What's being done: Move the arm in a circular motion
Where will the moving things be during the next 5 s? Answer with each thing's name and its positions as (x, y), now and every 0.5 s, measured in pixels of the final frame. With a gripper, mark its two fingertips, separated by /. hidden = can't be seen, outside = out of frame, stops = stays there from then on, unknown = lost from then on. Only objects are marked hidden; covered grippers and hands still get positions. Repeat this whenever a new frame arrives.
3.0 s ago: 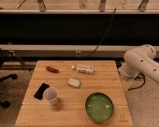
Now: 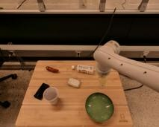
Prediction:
robot's right gripper: (101, 88)/(97, 71) (94, 86)/(90, 70) (94, 82)/(90, 67) (95, 81)/(91, 66) (94, 74)/(90, 61) (102, 73)/(99, 60) (110, 79)/(108, 65) (114, 88)/(113, 72) (114, 100)/(113, 81) (98, 100)/(97, 81) (80, 93)/(76, 75)

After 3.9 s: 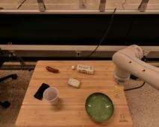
robot's right gripper: (116, 98)/(115, 80) (102, 101)/(100, 81) (83, 95)/(80, 76) (77, 83)/(72, 67) (81, 73)/(75, 60) (92, 70)/(87, 57) (104, 70)/(101, 58) (110, 77)/(108, 64) (112, 85)/(110, 70) (105, 91)/(104, 75) (92, 91)/(90, 74)

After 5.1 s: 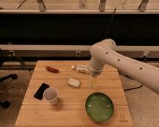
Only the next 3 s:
robot's right gripper: (90, 89)/(87, 73) (85, 82)/(81, 67) (86, 74)/(81, 61) (89, 71)/(85, 60) (103, 71)/(99, 59) (111, 76)/(109, 63) (110, 88)/(108, 72)

